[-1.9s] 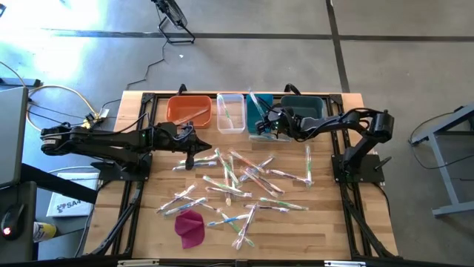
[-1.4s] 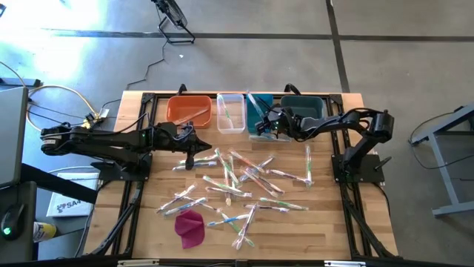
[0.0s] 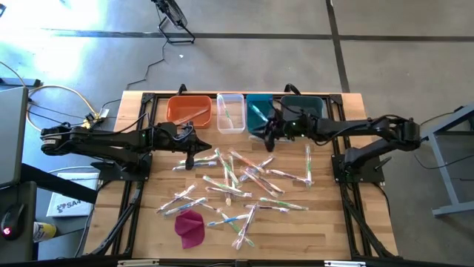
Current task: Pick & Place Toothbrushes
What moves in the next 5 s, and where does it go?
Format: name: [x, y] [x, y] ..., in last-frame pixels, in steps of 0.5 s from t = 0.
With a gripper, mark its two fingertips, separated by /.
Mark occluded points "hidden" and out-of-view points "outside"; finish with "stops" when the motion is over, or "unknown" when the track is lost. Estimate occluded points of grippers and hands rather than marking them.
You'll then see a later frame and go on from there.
wrapped blue toothbrush: [270, 138] [270, 138] [270, 138] [270, 138] [270, 138] [270, 138] [269, 139] [268, 142] [268, 145] [267, 149] [267, 150]
robot's right gripper: [252, 134]/[254, 131] [265, 156]/[265, 155] [275, 148]/[275, 147] [274, 145]/[274, 145] [273, 138]/[273, 138] [275, 133]/[275, 133] [274, 140]/[274, 140] [271, 151]/[271, 151] [269, 159]/[269, 159] [268, 152]/[268, 152] [272, 147]/[272, 147]

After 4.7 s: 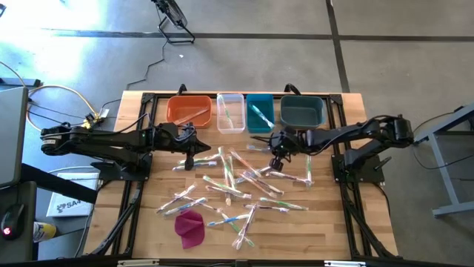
wrapped blue toothbrush: [267, 150] [267, 150] [267, 150] [267, 150] [267, 150] [267, 150] [267, 150] [266, 148] [262, 136] [260, 117] [261, 107]
robot's right gripper: [270, 150]/[270, 150] [273, 148]/[273, 147] [272, 152]/[275, 146] [273, 155]/[275, 149] [279, 155]/[281, 149] [279, 156]/[280, 152] [281, 153]/[281, 153] [278, 155]/[278, 154] [270, 145]/[270, 145] [267, 129]/[267, 129] [271, 115]/[272, 115]

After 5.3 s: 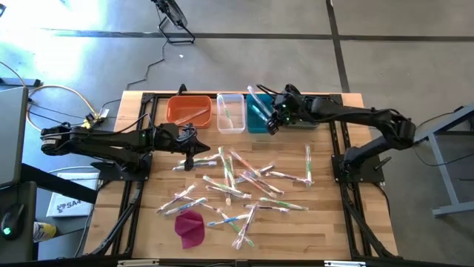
wrapped blue toothbrush: [261, 105] [261, 110] [262, 113] stops
robot's right gripper: [270, 117]/[271, 117] [270, 121]/[270, 121] [271, 123]/[272, 122] [270, 123]/[273, 122] [266, 120]/[267, 119] [261, 132]/[262, 130] [254, 143]/[255, 141] [249, 141]/[250, 139] [251, 138]/[252, 136] [259, 139]/[260, 137] [268, 142]/[269, 140]

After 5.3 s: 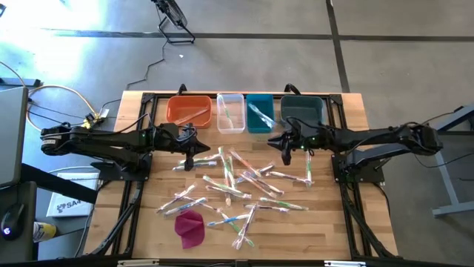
robot's right gripper: [268, 143]/[268, 141] [267, 143]/[268, 141] [280, 143]/[281, 142] [306, 153]/[306, 153] [308, 156]/[312, 155] [306, 163]/[311, 162] [306, 163]/[311, 162] [306, 163]/[311, 162] [308, 165]/[313, 165] [303, 165]/[307, 165] [303, 165]/[307, 165]

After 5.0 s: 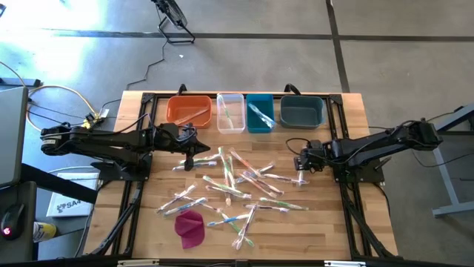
wrapped green toothbrush: [302, 166] [301, 168] [301, 168] [301, 168] [303, 168] [298, 163] [289, 154] [280, 146] [273, 142] [266, 147] [259, 147]
robot's left gripper: [210, 149]/[210, 149] [210, 149]/[210, 149] [210, 149]/[210, 149] [210, 149]/[210, 149] [210, 149]/[210, 149] [210, 148]/[210, 149] [210, 148]/[210, 148] [212, 144]/[212, 144] [213, 132]/[213, 132] [220, 123]/[221, 129] [235, 133]/[234, 139]
robot's right gripper: [303, 165]/[307, 165] [300, 168]/[305, 167] [300, 167]/[304, 167] [300, 168]/[305, 167] [304, 167]/[304, 167] [300, 163]/[300, 163] [287, 156]/[287, 156] [280, 146]/[280, 146] [274, 144]/[274, 143] [265, 146]/[265, 145] [259, 147]/[259, 147]

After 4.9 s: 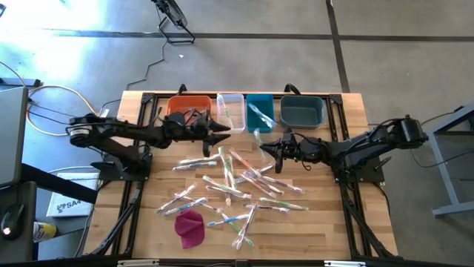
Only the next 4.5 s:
wrapped green toothbrush: [260, 147] [257, 147] [257, 147] [257, 147] [257, 147] [257, 149] [257, 151] [250, 137] [241, 120] [233, 102]
robot's left gripper: [231, 130]/[232, 136] [244, 133]/[243, 139] [255, 138]/[253, 144] [258, 139]/[256, 145] [259, 140]/[258, 146] [258, 142]/[258, 143] [258, 144]/[258, 144] [256, 140]/[256, 141] [245, 116]/[245, 116] [232, 95]/[232, 95]
robot's right gripper: [261, 146]/[261, 146] [258, 147]/[258, 147] [258, 147]/[258, 147] [258, 147]/[258, 147] [258, 147]/[258, 147] [258, 148]/[258, 147] [257, 153]/[257, 150] [259, 152]/[260, 143] [266, 153]/[268, 144] [265, 155]/[267, 146]

